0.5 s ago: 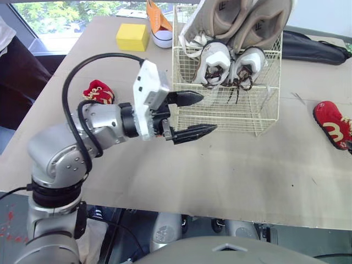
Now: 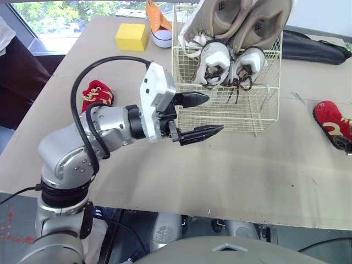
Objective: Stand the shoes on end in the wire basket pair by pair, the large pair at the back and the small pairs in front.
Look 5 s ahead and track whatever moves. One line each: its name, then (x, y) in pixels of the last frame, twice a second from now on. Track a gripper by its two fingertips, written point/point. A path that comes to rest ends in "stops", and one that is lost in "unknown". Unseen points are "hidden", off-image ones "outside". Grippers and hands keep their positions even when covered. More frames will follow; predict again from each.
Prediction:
small red shoe with yellow laces: (335, 125) (339, 86) (344, 47) (272, 61) (193, 99) (187, 93) (197, 74) (218, 59) (237, 64) (255, 73) (253, 96)
left gripper: (224, 127)/(210, 98) (217, 100)/(203, 80) (210, 73)/(195, 63) (199, 63)/(187, 59) (195, 85)/(186, 80) (186, 93)/(178, 89) (191, 77)/(182, 73) (208, 67)/(195, 60) (205, 92)/(194, 82) (190, 125)/(182, 108) (192, 136)/(184, 116)
right gripper: (334, 138)/(341, 133) outside outside (296, 82)/(300, 69) (231, 91)/(228, 79) (228, 84)/(230, 61) (241, 82)/(252, 50) (235, 87)/(246, 73) (229, 78)/(240, 72) (252, 85)/(262, 77) (252, 110)/(266, 92)

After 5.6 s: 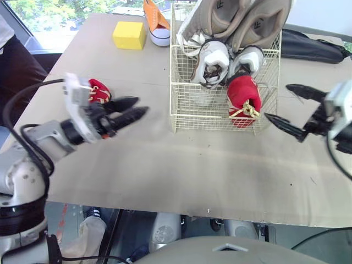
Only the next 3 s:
small red shoe with yellow laces: (95, 107) (95, 107) (103, 96) (111, 84) (164, 79) (218, 74) (208, 93)
left gripper: (149, 108)/(139, 98) (82, 103)/(80, 104) (93, 99)/(91, 99) (105, 95)/(101, 94) (153, 91)/(148, 86) (201, 87)/(194, 78) (198, 113)/(183, 92)
right gripper: (264, 113)/(285, 86) (238, 152)/(247, 105) (235, 158)/(243, 110) (231, 163)/(240, 116) (238, 159)/(249, 114) (244, 156)/(259, 113) (249, 156)/(264, 118)

